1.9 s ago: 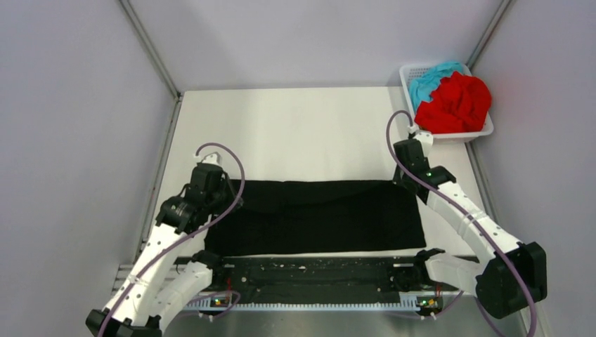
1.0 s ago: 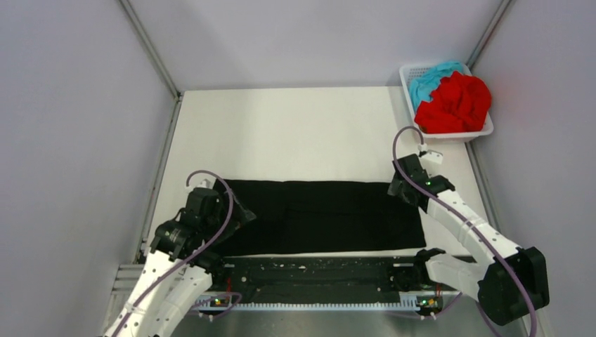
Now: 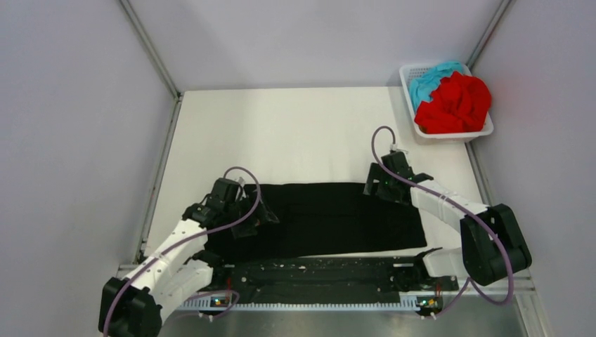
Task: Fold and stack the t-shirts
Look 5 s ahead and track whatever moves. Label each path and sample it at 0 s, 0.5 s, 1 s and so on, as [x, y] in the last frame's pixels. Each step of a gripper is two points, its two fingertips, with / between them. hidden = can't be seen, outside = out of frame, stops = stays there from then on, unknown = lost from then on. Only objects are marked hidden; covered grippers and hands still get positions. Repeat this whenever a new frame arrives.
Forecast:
black t-shirt: [316, 221] [317, 209] [326, 165] [311, 166] [311, 168] [311, 168] [311, 168] [311, 168] [312, 174] [311, 173] [311, 156]
robot's left gripper: [257, 232]/[277, 220] [258, 211]/[277, 195] [300, 112]/[313, 99] [298, 102]/[313, 92] [273, 91]/[290, 83] [262, 135]/[284, 129] [262, 235]/[284, 228] [272, 248]/[284, 243] [281, 243]/[281, 243] [283, 247]/[283, 247] [288, 187]/[288, 187]
robot's right gripper: [367, 191]/[392, 197] [366, 189]/[392, 195] [335, 204]/[359, 206] [303, 231]/[324, 224] [309, 233]/[330, 223] [323, 224]/[344, 219] [335, 242]/[349, 241] [338, 244]/[341, 244] [339, 245]/[340, 245] [340, 248]/[341, 248] [334, 191]/[335, 191]

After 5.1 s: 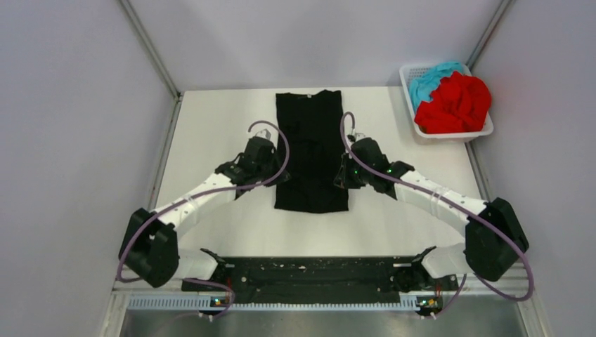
black t-shirt: [311, 152] [311, 145] [311, 142] [311, 142] [311, 142] [311, 142] [311, 143] [310, 146] [306, 162] [306, 179] [310, 165]
robot's left gripper: [289, 176]/[289, 176] [286, 146]/[286, 146] [282, 143]/[282, 143] [273, 142]/[293, 133] [261, 168]/[281, 158] [269, 187]/[283, 178] [273, 188]/[283, 182] [278, 189]/[278, 189] [271, 210]/[271, 210] [262, 215]/[262, 215] [266, 168]/[266, 168]
robot's right gripper: [336, 181]/[336, 181] [338, 153]/[339, 153] [335, 144]/[336, 144] [329, 132]/[350, 137] [329, 165]/[351, 168] [335, 180]/[346, 184] [336, 183]/[342, 186] [339, 189]/[342, 190] [341, 208]/[342, 208] [342, 214]/[342, 214] [347, 163]/[348, 163]

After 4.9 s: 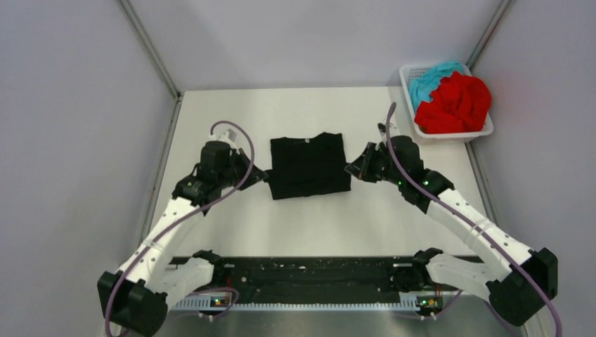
black t-shirt: [310, 166] [308, 162] [309, 156] [312, 150] [314, 149] [314, 149] [306, 147] [269, 141] [224, 132] [214, 127] [214, 127]
robot's left gripper: [265, 175]/[265, 175] [267, 142]/[267, 142] [270, 129]/[270, 129] [279, 125]/[281, 123] [274, 124]/[291, 113] [279, 144]/[291, 139] [288, 142]/[289, 142] [240, 141]/[240, 141] [197, 128]/[197, 128] [190, 123]/[190, 123] [170, 117]/[192, 108]
robot's right gripper: [347, 167]/[348, 167] [344, 139]/[345, 139] [339, 132]/[339, 132] [346, 130]/[346, 130] [343, 118]/[363, 128] [352, 128]/[373, 137] [367, 139]/[390, 148] [377, 147]/[402, 156] [379, 147]/[405, 156] [380, 148]/[407, 157] [390, 145]/[418, 154]

